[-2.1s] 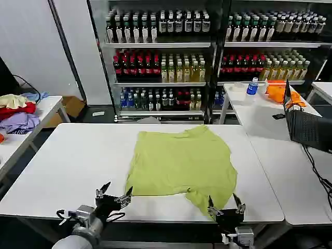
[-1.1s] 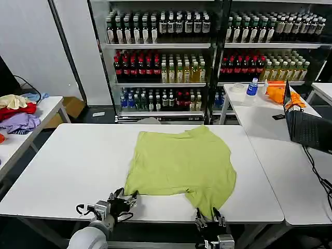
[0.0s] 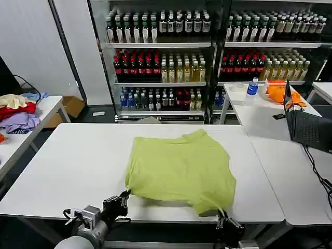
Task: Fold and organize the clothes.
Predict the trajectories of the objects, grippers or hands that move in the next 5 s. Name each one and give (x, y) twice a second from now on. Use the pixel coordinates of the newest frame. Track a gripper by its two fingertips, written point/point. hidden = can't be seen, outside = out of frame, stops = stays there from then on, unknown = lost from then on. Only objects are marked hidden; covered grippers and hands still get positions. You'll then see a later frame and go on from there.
lime green T-shirt: (182, 170) (183, 166) (182, 163) (181, 162) (181, 161) (181, 161) (181, 162) (182, 163) (182, 167) (182, 170) (182, 176)
robot's left gripper: (131, 192)/(131, 192) (134, 187)/(134, 187) (138, 176)/(138, 177) (138, 173)/(139, 173) (131, 170)/(147, 173) (127, 170)/(144, 172) (127, 174)/(143, 177) (135, 179)/(135, 179) (134, 182)/(135, 182) (133, 184)/(133, 184) (119, 195)/(138, 198)
robot's right gripper: (223, 200)/(223, 200) (226, 185)/(226, 185) (221, 171)/(221, 171) (219, 164)/(219, 164) (209, 164)/(226, 159) (211, 165)/(229, 161) (221, 175)/(239, 174) (227, 182)/(227, 182) (227, 186)/(227, 186) (228, 191)/(228, 191) (224, 201)/(244, 198)

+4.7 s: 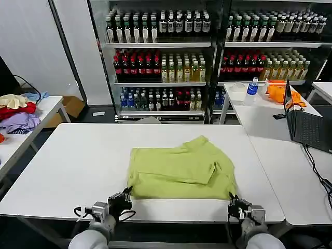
lime green T-shirt: (182, 171) (183, 180) (183, 180) (183, 180) (183, 180) (183, 180) (183, 180) (182, 180) (182, 179) (182, 181) (182, 185)
robot's left gripper: (132, 190)/(132, 190) (115, 193)/(134, 196) (112, 178)/(130, 181) (122, 158)/(138, 160) (125, 153)/(140, 154) (134, 157)/(135, 157) (136, 160)/(137, 160) (137, 161)/(138, 161) (137, 155)/(137, 155) (134, 155)/(134, 155) (136, 166)/(136, 166)
robot's right gripper: (230, 196)/(230, 196) (227, 196)/(248, 192) (221, 166)/(240, 163) (214, 144)/(230, 143) (207, 141)/(222, 141) (199, 144)/(213, 144) (203, 147)/(203, 147) (204, 143)/(204, 143) (210, 138)/(210, 138) (217, 144)/(217, 144) (226, 158)/(226, 158)

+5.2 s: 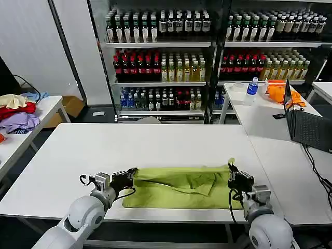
robot's left gripper: (136, 170)/(137, 170) (133, 173)/(134, 173) (125, 173)/(142, 178) (120, 174)/(138, 178) (128, 188)/(145, 189) (128, 188)/(145, 187) (129, 190)/(145, 186) (124, 187)/(139, 182) (124, 184)/(140, 179) (128, 188)/(144, 184) (134, 188)/(136, 187)
robot's right gripper: (229, 166)/(229, 166) (230, 173)/(230, 173) (221, 176)/(240, 174) (226, 177)/(246, 175) (231, 180)/(251, 178) (232, 182)/(253, 180) (232, 183)/(253, 181) (232, 182)/(253, 181) (232, 183)/(254, 182) stops

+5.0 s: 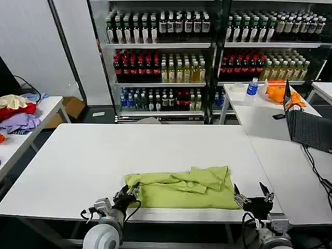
lime green T-shirt: (182, 189) (183, 189) (160, 184) (131, 178) (130, 177) (135, 178) (140, 179) (142, 180) stops
robot's left gripper: (134, 188)/(136, 187) (135, 188)/(136, 187) (116, 174)/(116, 174) (78, 154)/(78, 154) (110, 153)/(110, 153) (140, 162)/(141, 161) (145, 166)/(161, 163) (124, 163)/(140, 160) (114, 174)/(129, 171) (126, 176)/(127, 176) (127, 178)/(128, 178)

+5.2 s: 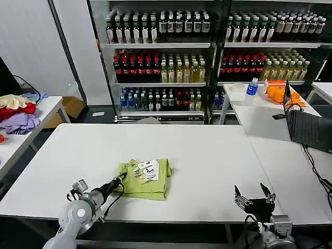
lime green T-shirt: (143, 179) (106, 171) (109, 171) (116, 173) (134, 176) (151, 177) (154, 177) (154, 177) (156, 175) (163, 173) (167, 172)
robot's left gripper: (127, 178)/(128, 178) (92, 156)/(93, 156) (64, 135)/(65, 135) (119, 161)/(120, 161) (155, 167)/(156, 167) (170, 163)/(187, 169) (135, 160)/(153, 160) (101, 167)/(120, 164) (93, 168)/(112, 164) (93, 168)/(112, 165) (97, 169)/(116, 166)
robot's right gripper: (235, 184)/(256, 182) (234, 182)/(256, 180) (233, 183)/(254, 182) (234, 186)/(256, 185) (236, 185)/(257, 183) (230, 182)/(250, 180) (197, 171)/(215, 171) (167, 162)/(182, 164) (172, 162)/(172, 162) (175, 158)/(190, 160) (186, 146)/(202, 145)

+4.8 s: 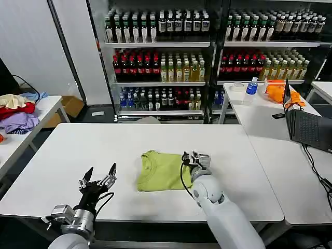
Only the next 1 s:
robot's left gripper: (96, 168)/(114, 165) (99, 169)/(118, 166) (102, 164)/(122, 163)
robot's right gripper: (180, 152)/(195, 152) (200, 146)/(218, 144) (224, 159)/(247, 157)

